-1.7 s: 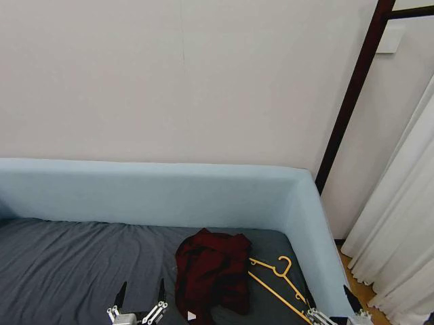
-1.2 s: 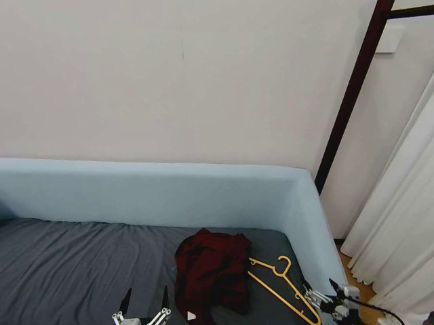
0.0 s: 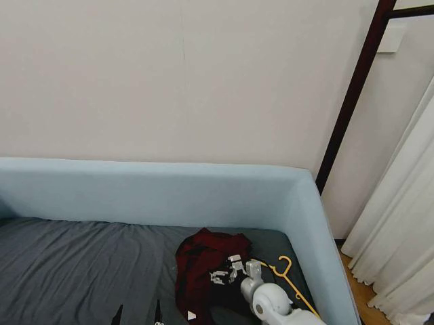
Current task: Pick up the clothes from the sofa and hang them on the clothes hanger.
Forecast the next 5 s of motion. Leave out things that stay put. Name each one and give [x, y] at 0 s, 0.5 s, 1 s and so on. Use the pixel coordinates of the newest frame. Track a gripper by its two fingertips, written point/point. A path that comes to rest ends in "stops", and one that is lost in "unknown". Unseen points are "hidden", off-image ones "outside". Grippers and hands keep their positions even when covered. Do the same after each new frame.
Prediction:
dark red shirt: [211, 274] [211, 274] [211, 274] [211, 271] [211, 267] [210, 261] [187, 248] [201, 283] [207, 285] [212, 288] [216, 290]
robot's left gripper: [123, 308]/[157, 302] [114, 312]/[149, 304] [115, 310]/[149, 303] [115, 311]/[150, 303] [113, 308]/[147, 299] [108, 307]/[141, 296] [93, 311]/[127, 296] [105, 310]/[138, 297] [110, 305]/[142, 294] [111, 303]/[143, 292] [111, 306]/[144, 296]
robot's right gripper: [229, 264]/[210, 268] [222, 264]/[203, 268] [221, 268]/[212, 270] [220, 265]/[219, 266] [219, 244]/[219, 244] [198, 203]/[198, 203] [171, 201]/[171, 202] [236, 302]/[236, 302] [256, 305]/[256, 305] [289, 294]/[282, 306] [276, 267]/[258, 258]

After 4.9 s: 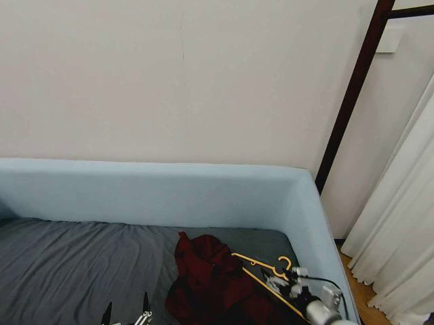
robot's left gripper: [112, 305]/[144, 295] [111, 309]/[144, 299] [110, 311]/[143, 301] [107, 311]/[141, 300] [105, 312]/[139, 301] [105, 313]/[139, 302] [106, 310]/[139, 301] [117, 276]/[144, 276] [147, 235]/[163, 248] [170, 230]/[180, 247] [184, 231]/[192, 249]
robot's right gripper: [282, 269]/[263, 267] [262, 291]/[245, 282] [256, 292]/[240, 283] [255, 297]/[238, 289] [253, 290]/[242, 285] [247, 290]/[244, 290] [250, 281]/[250, 281] [264, 266]/[264, 266] [255, 264]/[255, 264] [248, 261]/[248, 262] [238, 272]/[238, 272]

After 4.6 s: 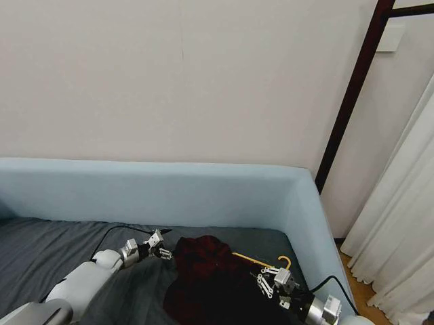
dark red shirt: [218, 287] [216, 288] [216, 288] [216, 288] [216, 288] [215, 282] [223, 255] [223, 211] [220, 194] [211, 221] [202, 248]
robot's left gripper: [171, 231]/[181, 248] [187, 230]/[194, 248] [199, 243]/[200, 264] [207, 247]/[208, 263] [207, 254]/[207, 257] [203, 236]/[203, 236] [189, 184]/[189, 184] [182, 135]/[182, 135] [161, 124]/[161, 124] [135, 111]/[135, 111] [143, 153]/[143, 153]
robot's right gripper: [245, 263]/[245, 263] [237, 274]/[237, 274] [237, 272]/[237, 272] [237, 269]/[237, 269] [237, 271]/[237, 271] [244, 259]/[244, 259] [272, 216]/[271, 216] [278, 156]/[278, 156] [269, 138]/[269, 138] [273, 149]/[273, 149] [267, 175]/[267, 175]

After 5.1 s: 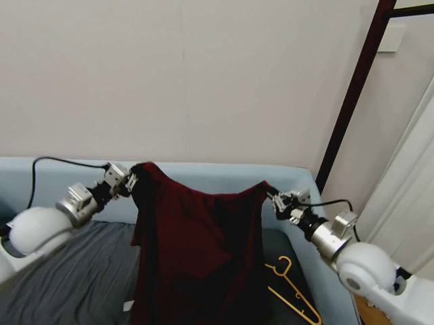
dark red shirt: [200, 254] [198, 272] [197, 289] stops
yellow clothes hanger: [279, 283] [279, 283] [279, 283] [279, 283] [279, 283] [279, 283] [279, 283] [279, 283] [279, 278] [287, 250] [254, 254]
robot's left gripper: [145, 166]/[145, 166] [160, 225]/[160, 225] [158, 238]/[158, 238] [154, 234]/[154, 234] [157, 239]/[157, 239] [159, 243]/[159, 243] [162, 243]/[162, 243] [161, 243]/[161, 243] [161, 244]/[162, 244] [163, 245]/[163, 245] [161, 241]/[162, 241]
robot's right gripper: [263, 186]/[263, 186] [244, 245]/[244, 245] [244, 263]/[244, 263] [260, 284]/[251, 293] [297, 273]/[279, 286] [297, 279]/[280, 288] [297, 281]/[284, 287] [291, 284]/[287, 286] [292, 278]/[291, 279] [303, 250]/[302, 250] [287, 246]/[286, 247]

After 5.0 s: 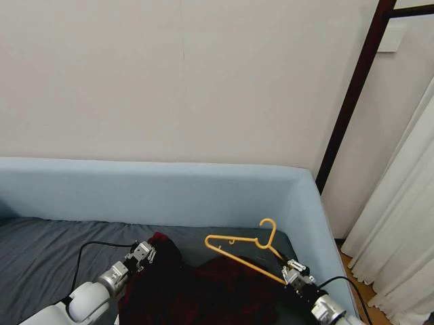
dark red shirt: [197, 290] [197, 289] [197, 289] [198, 289] [200, 286] [202, 283] [204, 280] [209, 279] [213, 278] stops
yellow clothes hanger: [254, 254] [223, 284] [213, 280] [215, 277] [223, 268] [232, 258] [241, 248] [247, 241] [244, 238] [243, 235] [246, 230]
robot's left gripper: [161, 241]/[162, 241] [164, 237]/[164, 237] [168, 239]/[169, 239] [170, 241]/[170, 242] [185, 245]/[185, 245] [202, 236]/[202, 236] [192, 223]/[192, 223] [208, 228]/[208, 228] [230, 231]/[230, 231] [241, 226]/[241, 226] [215, 240]/[224, 250]
robot's right gripper: [287, 246]/[286, 247] [251, 284]/[250, 285] [239, 281]/[238, 282] [238, 280]/[237, 281] [239, 274]/[238, 275] [252, 252]/[251, 253] [265, 250]/[264, 251] [272, 243]/[271, 244] [267, 233]/[267, 234] [262, 232]/[262, 233] [268, 225]/[267, 226]

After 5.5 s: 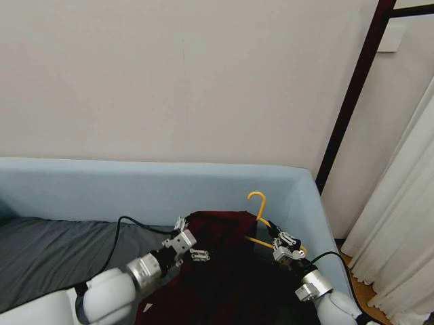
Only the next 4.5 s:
dark red shirt: [214, 275] [211, 276] [211, 275] [211, 275] [210, 277] [208, 277] [203, 281] [200, 289] stops
yellow clothes hanger: [250, 226] [245, 226] [245, 225] [244, 225] [241, 226] [233, 225] [211, 232] [192, 248] [186, 252] [189, 254]
robot's left gripper: [200, 216]/[218, 240] [201, 188]/[214, 210] [216, 199]/[220, 223] [219, 213]/[220, 229] [220, 227]/[220, 229] [216, 228]/[216, 229] [191, 233]/[192, 235] [171, 250]/[171, 252] [168, 254]/[169, 256] [170, 256]/[170, 258]
robot's right gripper: [269, 224]/[269, 225] [263, 222]/[263, 223] [265, 220]/[265, 221] [265, 220]/[264, 221] [260, 222]/[259, 223] [258, 223]/[257, 224] [266, 227]/[254, 239] [280, 261]/[266, 282] [256, 279]/[241, 300] [237, 289]/[220, 299]

